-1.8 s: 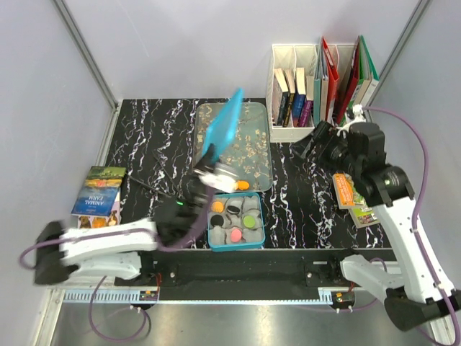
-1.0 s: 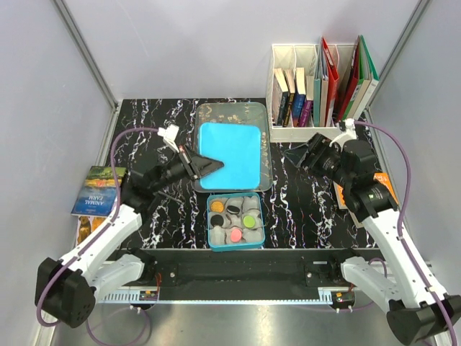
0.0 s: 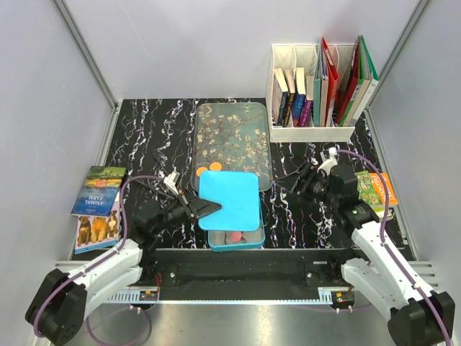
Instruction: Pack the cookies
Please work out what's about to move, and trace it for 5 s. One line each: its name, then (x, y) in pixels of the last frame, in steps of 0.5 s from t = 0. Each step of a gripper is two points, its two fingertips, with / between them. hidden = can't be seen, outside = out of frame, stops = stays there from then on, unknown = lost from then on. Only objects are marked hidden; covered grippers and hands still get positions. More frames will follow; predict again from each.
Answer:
blue square tin lid: (229, 200) (233, 208) (234, 206) (240, 207) (234, 210) (233, 213) stops
robot's left gripper: (221, 205)/(221, 204) (226, 212)/(226, 211) (228, 210)/(228, 209) (235, 213)/(235, 212) (226, 211)/(227, 210) (226, 218)/(227, 217) (223, 224)/(227, 219) (217, 225)/(225, 220) (209, 224)/(220, 221) (208, 224)/(211, 223) (209, 220)/(211, 220)
robot's right gripper: (276, 181)/(286, 187) (275, 187)/(284, 193) (273, 191)/(282, 197) (270, 194)/(278, 200) (269, 194)/(275, 199) stops

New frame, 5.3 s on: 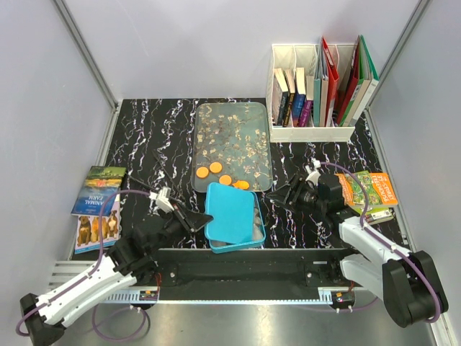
blue square tin lid: (230, 213) (231, 211) (230, 198) (234, 192) (233, 191) (232, 192) (236, 198) (238, 204) (236, 215) (236, 222) (236, 223)
robot's left gripper: (210, 217)/(211, 216) (214, 213)/(215, 212) (212, 201)/(212, 201) (215, 196)/(215, 195) (215, 195)/(215, 195) (209, 197)/(209, 197) (212, 204)/(213, 204) (212, 212)/(213, 211) (212, 228)/(214, 227) (210, 235)/(212, 234) (201, 237)/(212, 234)
robot's right gripper: (267, 195)/(274, 201) (267, 195)/(274, 200) (265, 195)/(270, 200) (257, 197)/(261, 201) (253, 192)/(256, 195) (256, 191)/(257, 191) (261, 198)/(261, 198) (264, 204)/(264, 204) (265, 204)/(265, 204) (266, 194)/(266, 194) (256, 194)/(264, 195)

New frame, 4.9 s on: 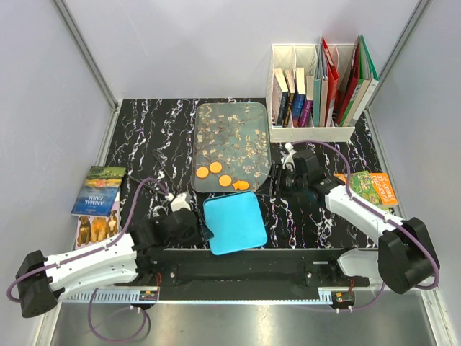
blue square tin lid: (236, 223) (236, 223) (236, 222) (236, 220) (236, 218) (233, 219) (232, 219) (231, 218) (225, 222) stops
robot's left gripper: (202, 237)/(212, 234) (194, 238)/(212, 233) (211, 228)/(219, 226) (215, 224)/(224, 222) (206, 224)/(219, 223) (201, 224)/(218, 223) (203, 223)/(210, 223) (203, 221)/(206, 221) (203, 213)/(210, 213) (192, 213)/(206, 211) (186, 225)/(199, 223)
robot's right gripper: (257, 192)/(265, 194) (253, 202)/(262, 204) (252, 204)/(259, 205) (256, 200)/(261, 201) (255, 203)/(257, 204) (254, 204)/(256, 204) (254, 204)/(256, 204) (253, 200)/(254, 200) (253, 198)/(253, 198) (251, 198)/(254, 198) (248, 200)/(253, 201)

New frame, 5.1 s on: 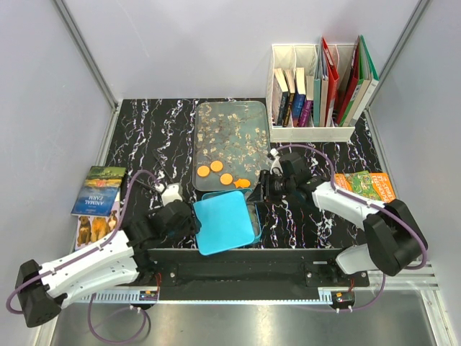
blue square tin lid: (224, 223) (227, 222) (229, 222) (227, 219) (226, 214) (231, 212) stops
robot's left gripper: (186, 226)/(200, 223) (195, 226)/(207, 223) (200, 224)/(208, 223) (201, 218)/(207, 217) (203, 213)/(208, 213) (200, 216)/(207, 215) (202, 219)/(209, 219) (205, 219)/(211, 218) (202, 218)/(215, 217) (199, 212)/(215, 210) (200, 211)/(216, 210)
robot's right gripper: (248, 201)/(253, 202) (246, 204)/(252, 205) (246, 206)/(249, 206) (245, 202)/(247, 202) (245, 198)/(248, 198) (251, 194)/(253, 194) (252, 195)/(254, 195) (254, 195)/(269, 198) (257, 189)/(264, 190) (250, 196)/(250, 196) (245, 197)/(245, 197)

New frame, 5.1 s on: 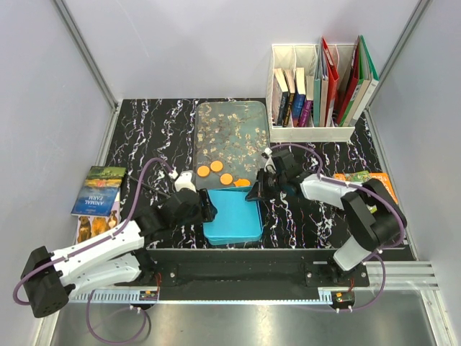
robot's left gripper: (200, 211)/(216, 210) (203, 210)/(216, 209) (198, 218)/(211, 217) (207, 217)/(213, 217) (202, 217)/(219, 215) (191, 212)/(211, 210) (189, 209)/(212, 208) (203, 213)/(217, 215) (240, 248)/(240, 248) (238, 252)/(238, 252) (231, 242)/(231, 242)
robot's right gripper: (247, 198)/(247, 198) (247, 193)/(249, 193) (248, 191)/(251, 191) (249, 190)/(251, 191) (250, 191)/(253, 191) (252, 188)/(255, 189) (254, 188)/(257, 188) (256, 190)/(260, 190) (260, 190)/(263, 190) stops

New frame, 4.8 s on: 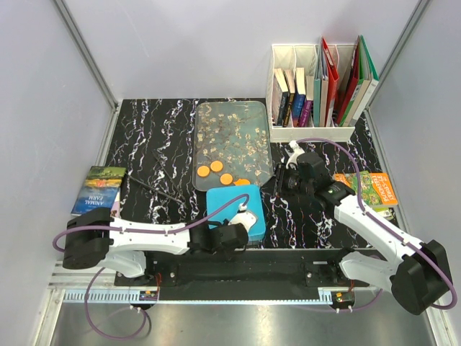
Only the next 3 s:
robot's left gripper: (232, 244)/(232, 244) (232, 239)/(232, 239) (229, 223)/(231, 224) (217, 218)/(218, 218) (224, 216)/(225, 216) (223, 215)/(226, 216) (213, 208)/(225, 212)
robot's right gripper: (261, 189)/(264, 189) (262, 190)/(265, 190) (259, 191)/(261, 191) (251, 196)/(251, 196) (251, 202)/(251, 202) (249, 201)/(250, 201) (247, 193)/(255, 195)

